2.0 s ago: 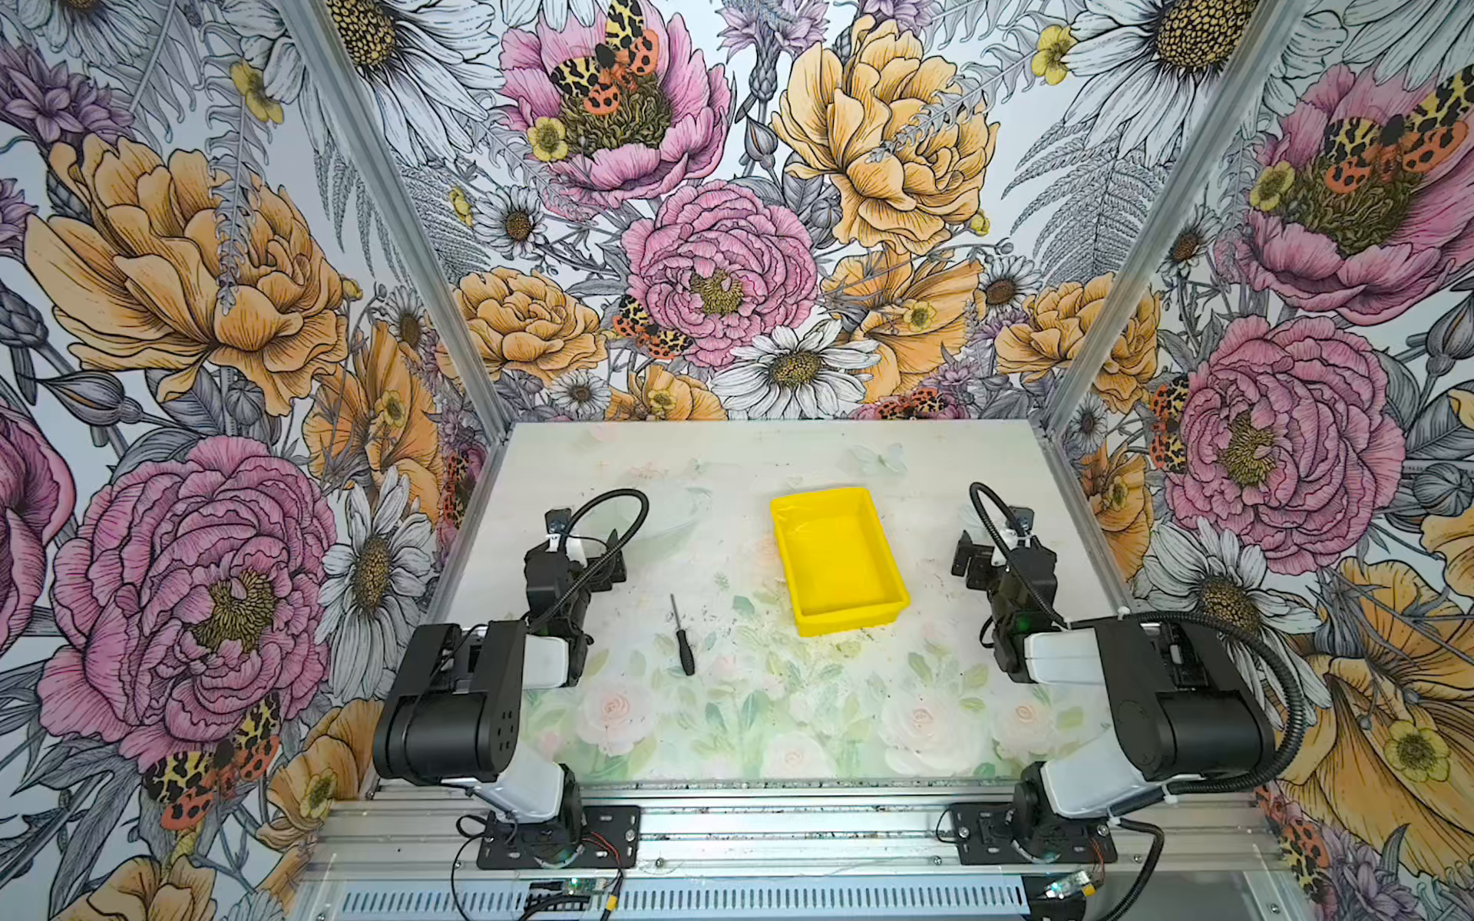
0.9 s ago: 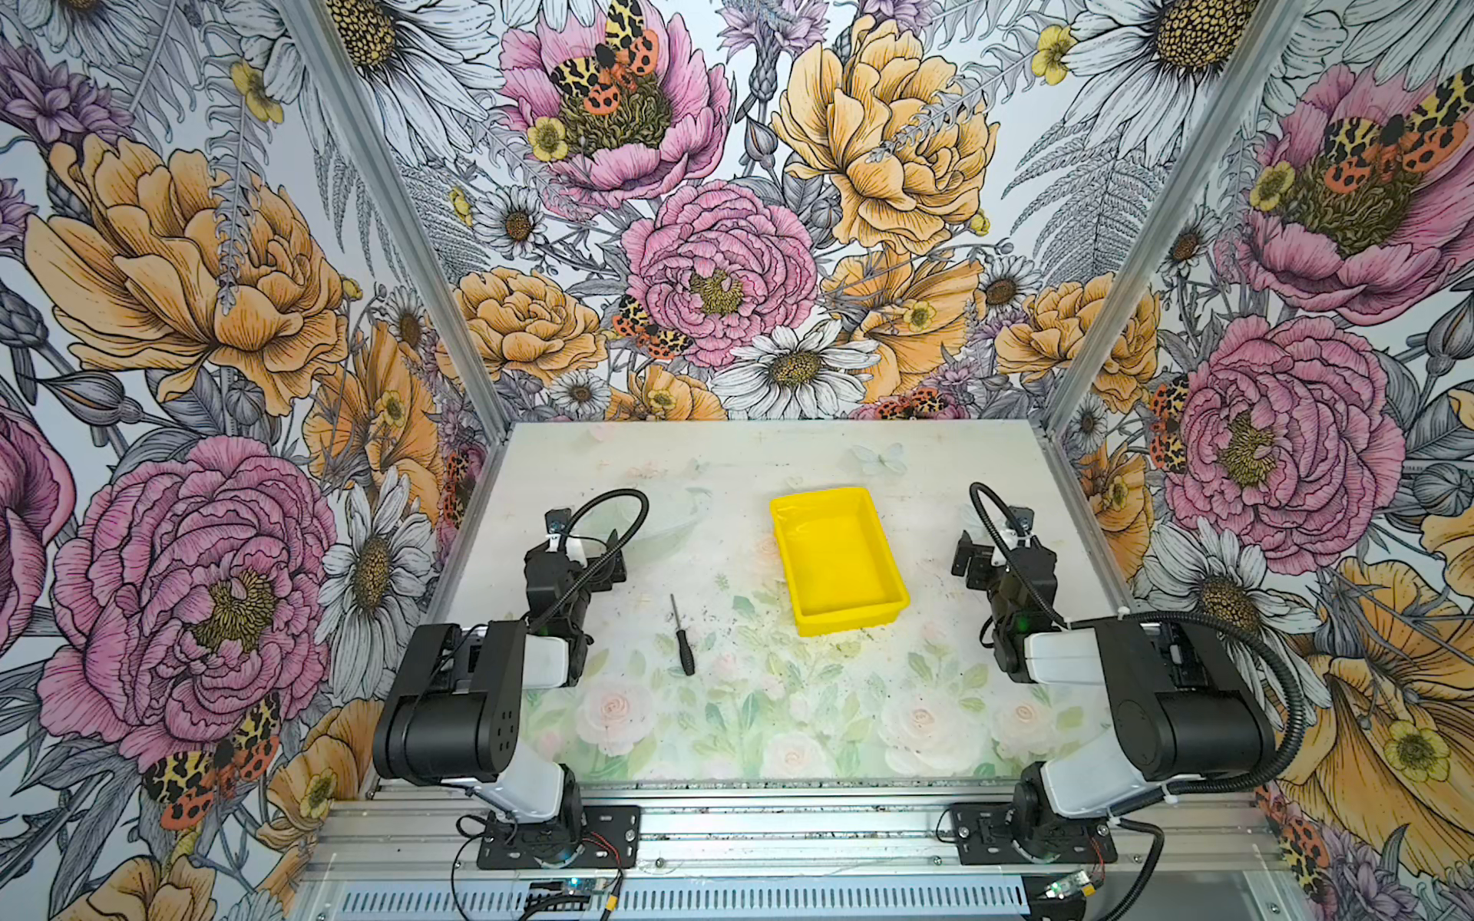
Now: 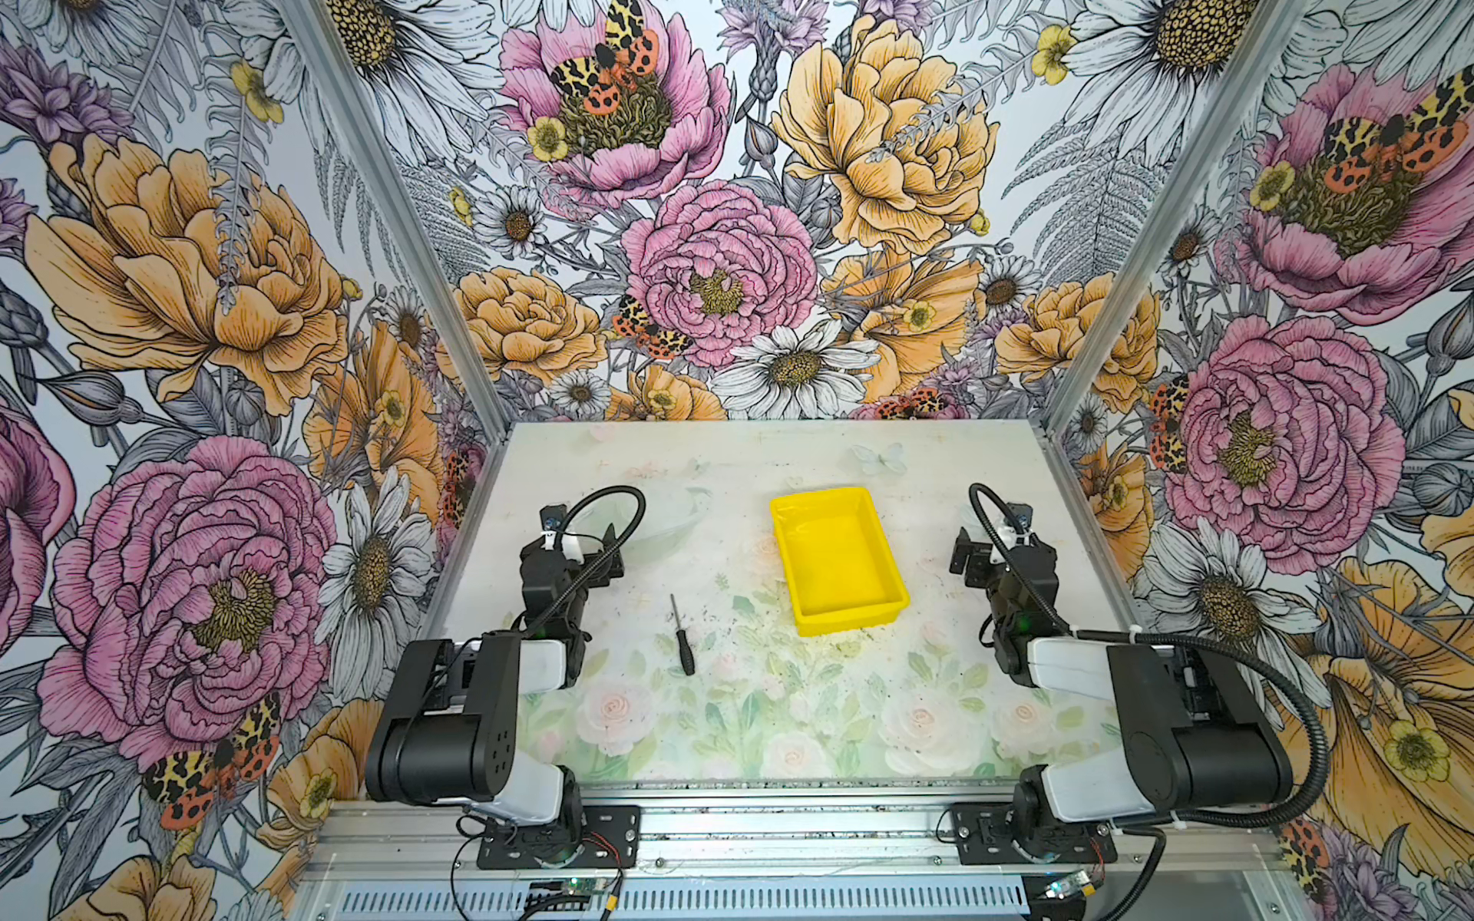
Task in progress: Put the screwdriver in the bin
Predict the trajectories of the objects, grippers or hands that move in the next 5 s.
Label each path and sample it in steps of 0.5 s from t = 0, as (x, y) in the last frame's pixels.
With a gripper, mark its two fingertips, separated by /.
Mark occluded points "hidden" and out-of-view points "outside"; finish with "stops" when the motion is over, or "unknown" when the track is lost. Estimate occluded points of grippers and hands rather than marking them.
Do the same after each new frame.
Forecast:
black-handled screwdriver: (682, 638) (682, 638) (682, 638) (682, 638) (682, 638) (682, 638) (682, 638) (687, 640) (690, 641) (705, 623) (759, 584)
left gripper: (562, 534)/(610, 530) (553, 525)/(601, 518) (565, 532)/(614, 520) (601, 560)/(649, 544) (633, 601)/(680, 585) (656, 636)/(701, 623) (669, 657)/(704, 649) (678, 663)/(700, 659) (683, 661)/(699, 659) (696, 642)/(712, 639) (748, 601)/(764, 600)
right gripper: (963, 532)/(1009, 534) (958, 527)/(1004, 532) (947, 531)/(991, 539) (910, 540)/(953, 550) (883, 548)/(923, 558) (873, 543)/(910, 553) (871, 544)/(910, 554) (873, 550)/(912, 560) (875, 550)/(912, 560) (877, 551)/(916, 560) (893, 553)/(929, 562)

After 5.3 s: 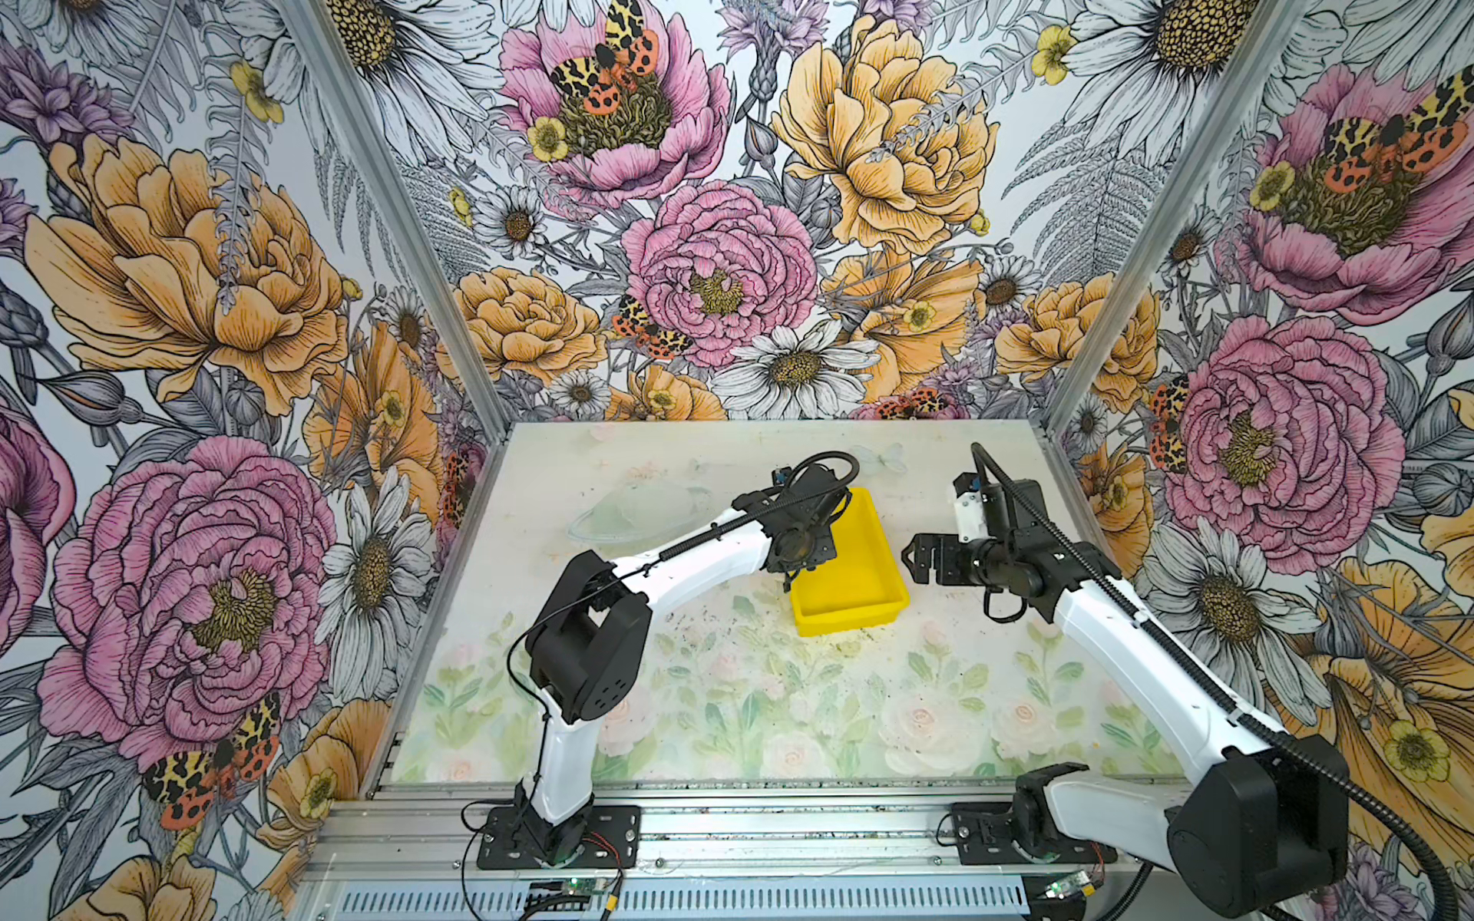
black-handled screwdriver: (795, 557) (817, 566) (821, 572) stops
left gripper: (783, 573)/(799, 573) (805, 584)/(821, 584) (808, 590)/(828, 590) (813, 596)/(836, 595) (790, 610)/(824, 595) (696, 603)/(742, 586) (601, 600)/(655, 590) (546, 603)/(603, 599) (546, 573)/(599, 569) (559, 555)/(609, 551) (569, 541)/(617, 536)
right gripper: (903, 555)/(937, 564) (907, 557)/(941, 566) (907, 559)/(942, 566) (909, 560)/(943, 566) (913, 555)/(948, 565) (937, 555)/(976, 568) (966, 578)/(1012, 589) (983, 601)/(1039, 605) (965, 562)/(1016, 564) (962, 549)/(1012, 551) (960, 539)/(1009, 541)

